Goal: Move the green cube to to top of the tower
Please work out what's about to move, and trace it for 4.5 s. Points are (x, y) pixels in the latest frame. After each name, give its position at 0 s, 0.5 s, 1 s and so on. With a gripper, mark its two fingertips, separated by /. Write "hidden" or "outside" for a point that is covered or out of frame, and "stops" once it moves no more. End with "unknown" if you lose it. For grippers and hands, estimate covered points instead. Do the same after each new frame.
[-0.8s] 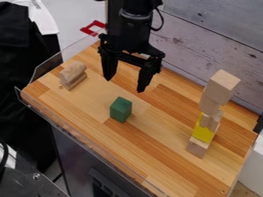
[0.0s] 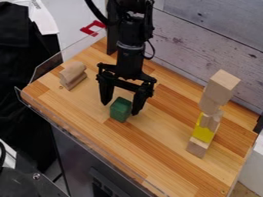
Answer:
green cube: (121, 109) (120, 105) (126, 78) (167, 36) (196, 34) (211, 45) (220, 54) (231, 67) stops
black robot gripper: (105, 104)/(134, 115) (107, 103)/(130, 111) (113, 78)/(135, 84) (151, 35)/(176, 43) (178, 33)/(205, 43) (192, 43)/(220, 56) (202, 52)/(230, 66) (213, 63)/(241, 77) (212, 65)/(240, 79) (208, 61)/(250, 81)

